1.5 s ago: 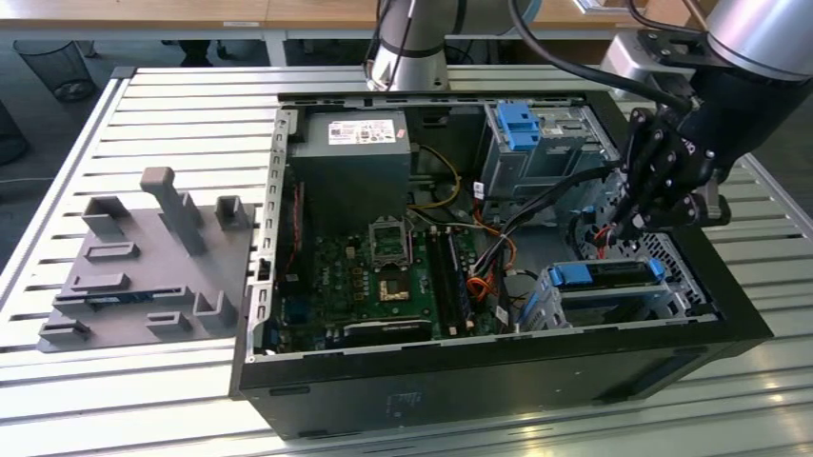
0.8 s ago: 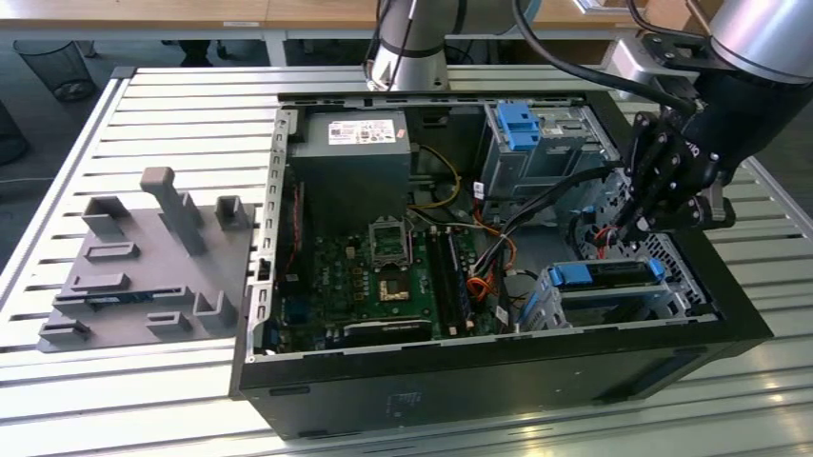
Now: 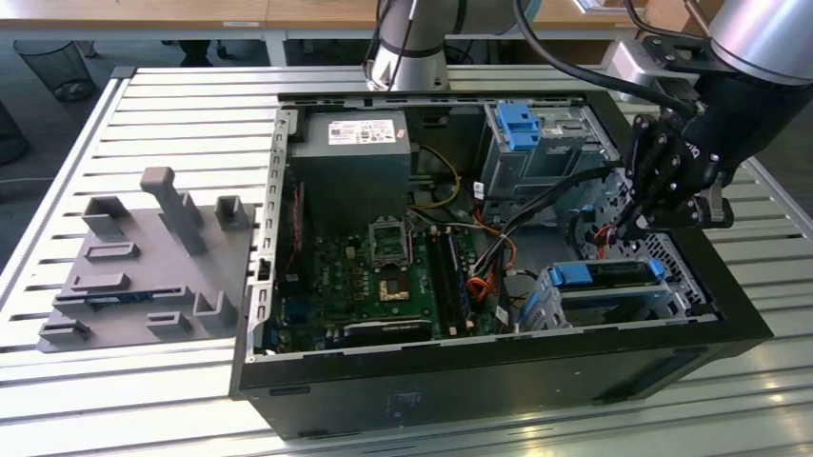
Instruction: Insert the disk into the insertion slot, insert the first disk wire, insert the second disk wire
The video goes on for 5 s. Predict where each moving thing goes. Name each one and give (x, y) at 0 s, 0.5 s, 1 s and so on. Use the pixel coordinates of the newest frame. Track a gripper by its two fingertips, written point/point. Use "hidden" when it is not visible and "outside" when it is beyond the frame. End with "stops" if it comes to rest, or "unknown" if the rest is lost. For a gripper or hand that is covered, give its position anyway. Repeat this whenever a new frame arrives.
gripper: (627, 228)/(629, 234) (627, 229)/(630, 234) (627, 232)/(630, 237) (628, 234)/(631, 240) (628, 235)/(631, 241) (627, 236)/(630, 242) (626, 239)/(629, 245) (628, 246)/(631, 251) (630, 250)/(633, 255) stops

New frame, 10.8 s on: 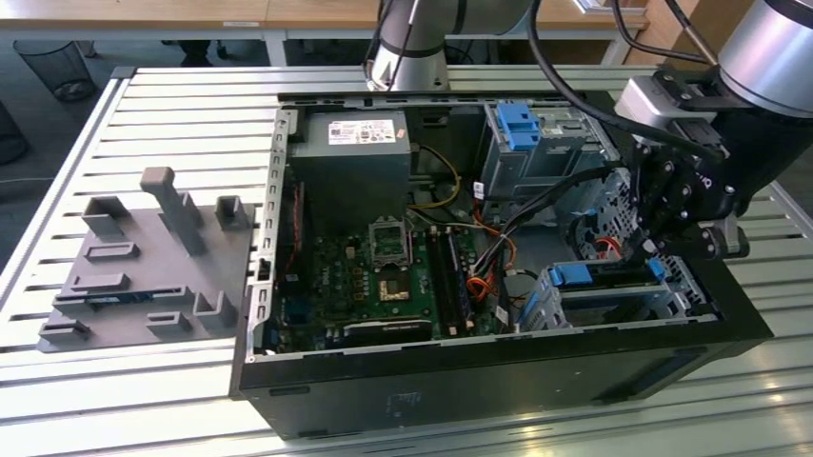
gripper: (635, 254)/(635, 255) (635, 254)/(635, 255) (634, 254)/(634, 255) (631, 254)/(631, 255) (625, 255)/(626, 255) (613, 255)/(613, 255) (612, 247)/(613, 247) (607, 240)/(607, 241) (596, 236)/(596, 237) (590, 225)/(590, 226) (587, 219)/(587, 219)

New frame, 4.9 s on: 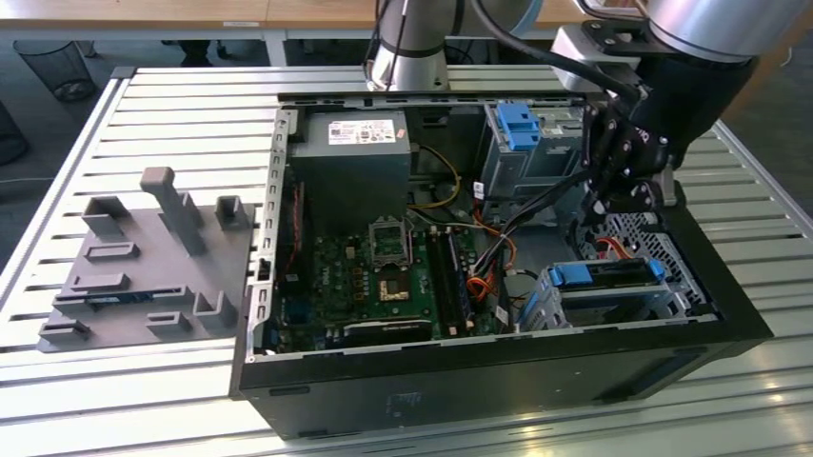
gripper: (587, 220)/(588, 220) (585, 216)/(586, 216) (579, 205)/(585, 217) (579, 209)/(585, 221) (581, 214)/(587, 225) (583, 218)/(589, 230) (586, 223)/(588, 226) (586, 220)/(588, 223) (582, 214)/(584, 217) (583, 218)/(585, 221) (585, 224)/(587, 228)

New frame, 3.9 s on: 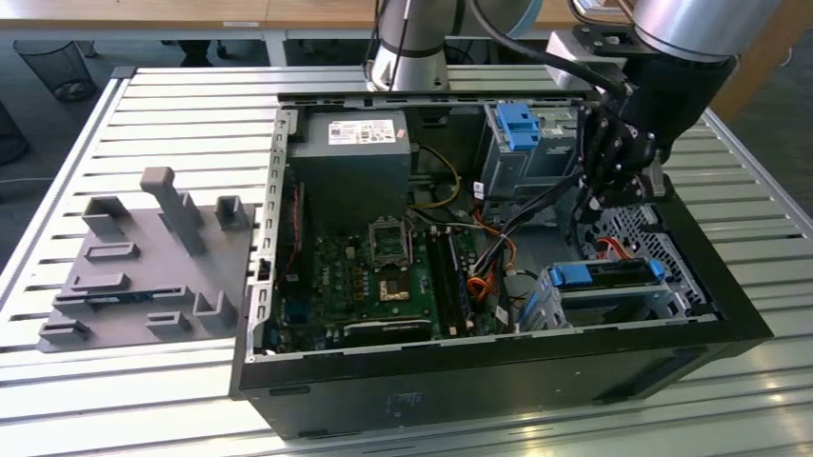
dark disk data cable: (575, 231) (575, 233) (574, 234) (573, 236) (573, 238) (574, 240) (575, 243) (575, 245) (577, 246) stops
gripper: (582, 214)/(584, 217) (582, 216)/(585, 220) (585, 223)/(587, 227) (585, 225)/(587, 229) (583, 223)/(585, 227) (587, 230)/(588, 234) (591, 238)/(592, 242) (593, 243)/(595, 248) (595, 248)/(597, 253) (598, 250)/(600, 254) (600, 254)/(601, 258)

